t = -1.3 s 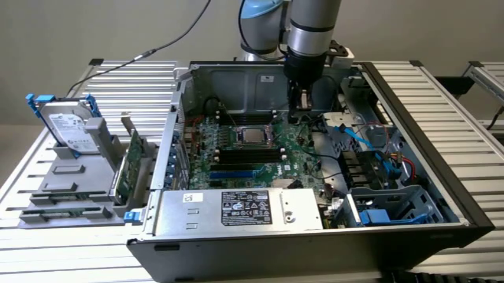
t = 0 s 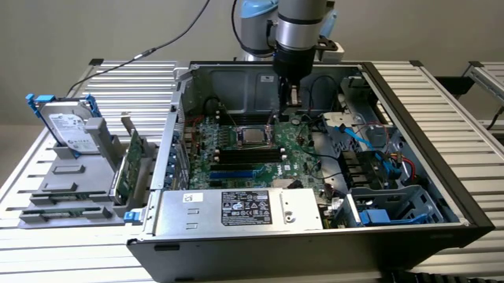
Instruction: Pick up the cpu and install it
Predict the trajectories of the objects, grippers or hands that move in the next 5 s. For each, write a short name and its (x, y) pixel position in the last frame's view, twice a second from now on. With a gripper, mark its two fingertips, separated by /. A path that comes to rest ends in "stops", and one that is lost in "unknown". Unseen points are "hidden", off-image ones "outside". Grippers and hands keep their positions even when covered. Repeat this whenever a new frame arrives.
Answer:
metal CPU socket load plate: (269, 127) (265, 129) (262, 131) (258, 133) stops
gripper: (284, 120)/(284, 120) (280, 121)/(280, 121) (276, 122)/(276, 122) (271, 122)/(271, 122) (267, 122)/(267, 122) (261, 124)/(261, 124) (253, 127)/(253, 126) (247, 129)/(247, 128) (243, 130)/(243, 130) stops

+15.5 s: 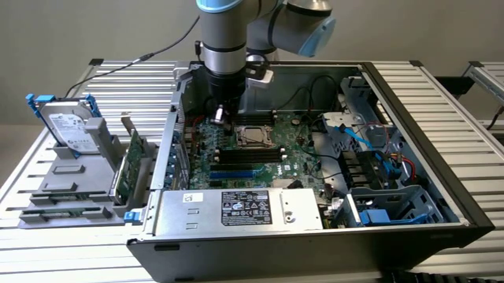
gripper: (229, 134)/(229, 134) (229, 134)/(229, 134) (229, 134)/(229, 134) (229, 133)/(229, 133) (228, 132)/(228, 132) (228, 132)/(228, 131) (227, 131)/(227, 131) (227, 130)/(227, 130) (226, 129)/(226, 129) (226, 127)/(226, 127) (224, 125)/(224, 125)

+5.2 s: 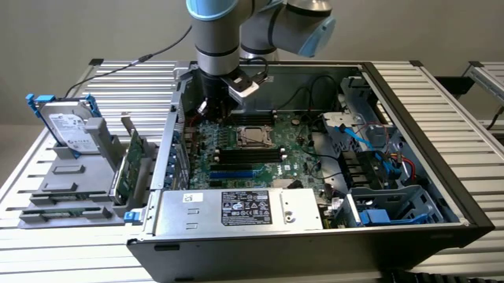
gripper: (224, 124)/(224, 124) (222, 122)/(223, 122) (222, 119)/(222, 119) (222, 117)/(222, 117) (222, 116)/(223, 115) (223, 114)/(223, 113) (224, 111)/(224, 111) (225, 111)/(225, 111) stops

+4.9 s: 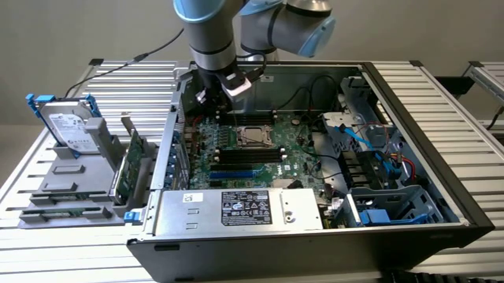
thin metal socket lever: (235, 113) (236, 113) (239, 114) (245, 117) stops
gripper: (228, 109)/(228, 109) (230, 110)/(230, 110) (231, 110)/(231, 110) (233, 110)/(233, 110) (235, 110)/(235, 109) (236, 110)/(237, 110) (238, 112)/(238, 112) (239, 114)/(239, 114) (239, 117)/(239, 117) stops

